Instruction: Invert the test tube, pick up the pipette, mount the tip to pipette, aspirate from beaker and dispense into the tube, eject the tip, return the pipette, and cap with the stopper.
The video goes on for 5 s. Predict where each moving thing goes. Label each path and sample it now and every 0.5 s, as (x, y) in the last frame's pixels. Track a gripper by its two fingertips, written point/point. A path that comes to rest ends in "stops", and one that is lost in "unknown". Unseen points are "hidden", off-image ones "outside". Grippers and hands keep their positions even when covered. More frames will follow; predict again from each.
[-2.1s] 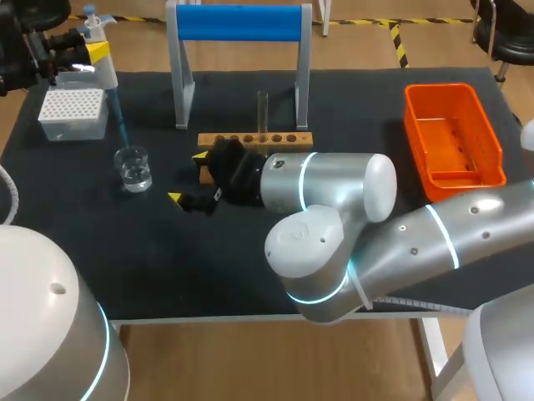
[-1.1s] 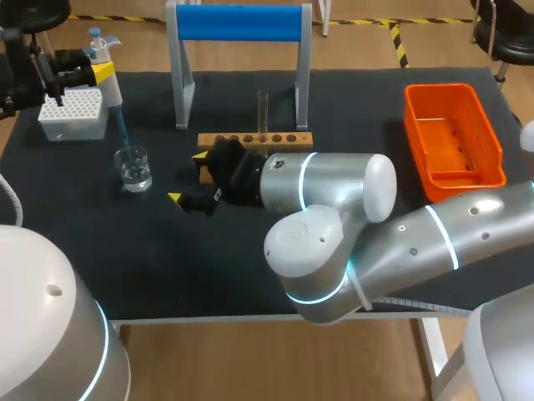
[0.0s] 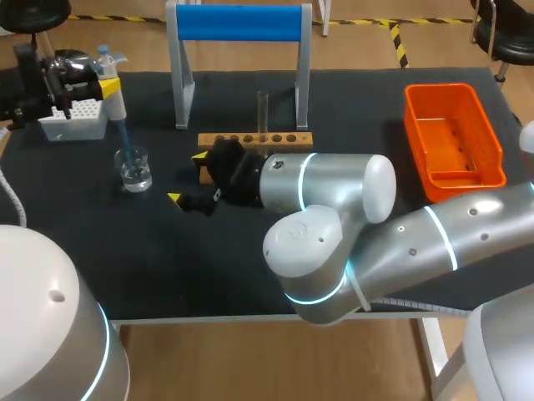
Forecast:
robot's right gripper: (169, 195)/(190, 163) (169, 195)/(189, 163) (169, 195)/(189, 163) (169, 196)/(189, 163) (169, 196)/(189, 163) (164, 197)/(185, 163) (175, 171)/(194, 135) (198, 134)/(216, 100) (207, 105)/(215, 76) (189, 73)/(189, 68) (163, 58)/(163, 58)

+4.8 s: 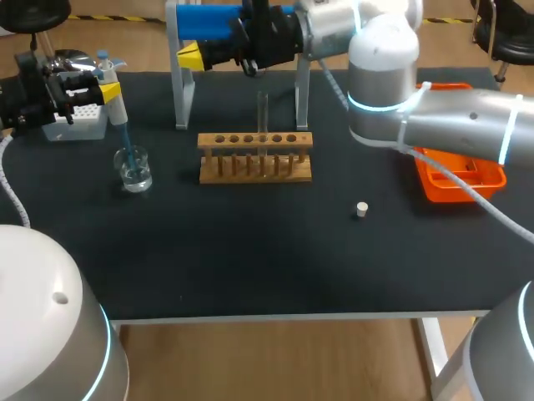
robot's right gripper: (174, 61)/(174, 61) (146, 48)/(146, 48) (124, 40)/(124, 40) (108, 42)/(108, 42) (98, 42)/(98, 42) (90, 44)/(90, 44) (88, 46)/(88, 46) (87, 50)/(87, 50) (88, 55)/(88, 55) (92, 63)/(92, 63) (88, 55)/(88, 55)

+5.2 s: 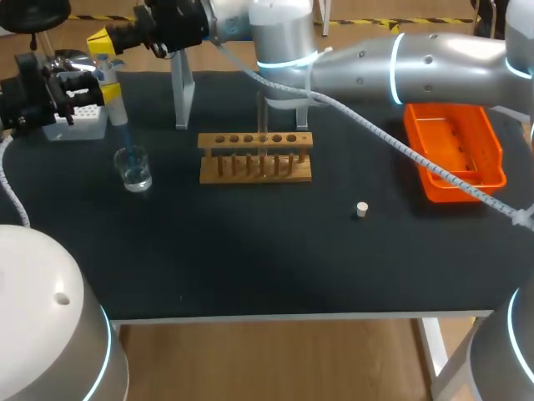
robot's right gripper: (86, 48)/(86, 47) (122, 47)/(113, 26) (193, 58)/(184, 29) (255, 69)/(249, 39) (279, 90)/(278, 58) (278, 107)/(274, 75) (274, 117)/(269, 86) (269, 130)/(264, 101) (262, 138)/(258, 109) (258, 137)/(253, 108) (254, 136)/(250, 107)

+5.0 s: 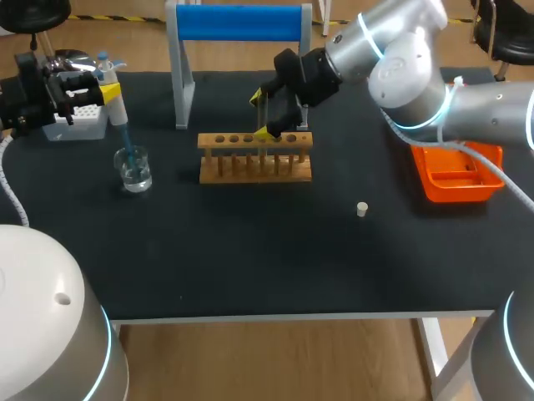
white and blue pipette: (116, 108) (116, 108) (116, 108) (113, 98) (116, 83) (132, 57) (166, 28) (208, 6) (243, 0) (261, 0) (261, 0)
robot's left gripper: (115, 77)/(119, 84) (115, 77)/(119, 84) (115, 77)/(119, 84) (111, 68)/(116, 75) (114, 52)/(119, 61) (132, 22)/(136, 30) outside outside outside outside outside

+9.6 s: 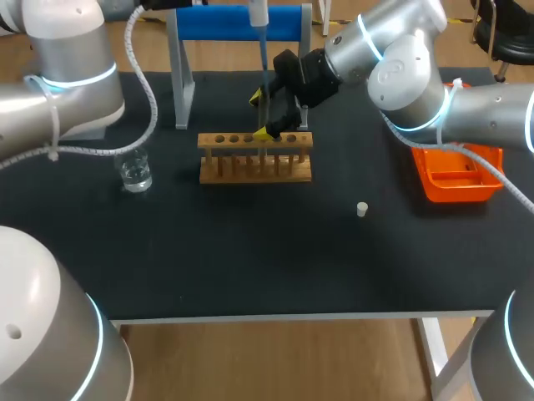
white and blue pipette: (258, 1) (257, 5) (256, 5) (257, 8) (257, 13) (259, 17) (260, 20) (260, 24) (261, 27) (262, 30) (262, 32)
robot's left gripper: outside outside outside outside outside outside outside outside outside outside/(271, 2) outside/(271, 5)

